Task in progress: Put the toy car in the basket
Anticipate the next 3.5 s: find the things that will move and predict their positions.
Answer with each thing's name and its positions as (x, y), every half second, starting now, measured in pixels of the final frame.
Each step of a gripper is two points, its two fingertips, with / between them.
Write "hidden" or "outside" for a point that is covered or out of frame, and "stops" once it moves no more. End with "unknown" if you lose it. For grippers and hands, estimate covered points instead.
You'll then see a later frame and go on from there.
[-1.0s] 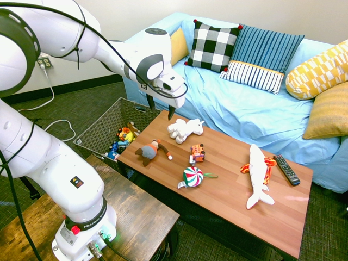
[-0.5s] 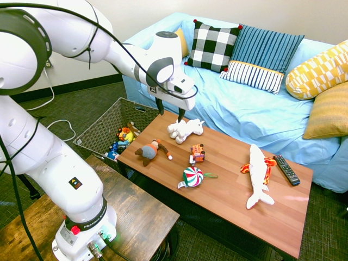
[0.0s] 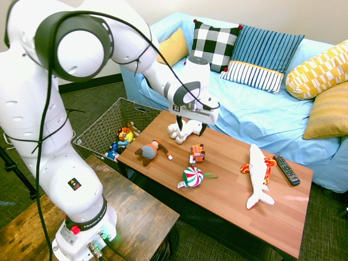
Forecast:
orange toy car: (198, 153) (198, 153) (198, 153) (198, 153) (201, 151) (184, 132) (152, 110) (129, 109)
robot gripper: (181, 131)/(200, 136) (186, 145)/(204, 148) (190, 150)/(207, 151) (193, 151)/(206, 152) (197, 149)/(206, 149) (180, 129)/(189, 129) (147, 107)/(156, 106) (125, 106)/(134, 104)

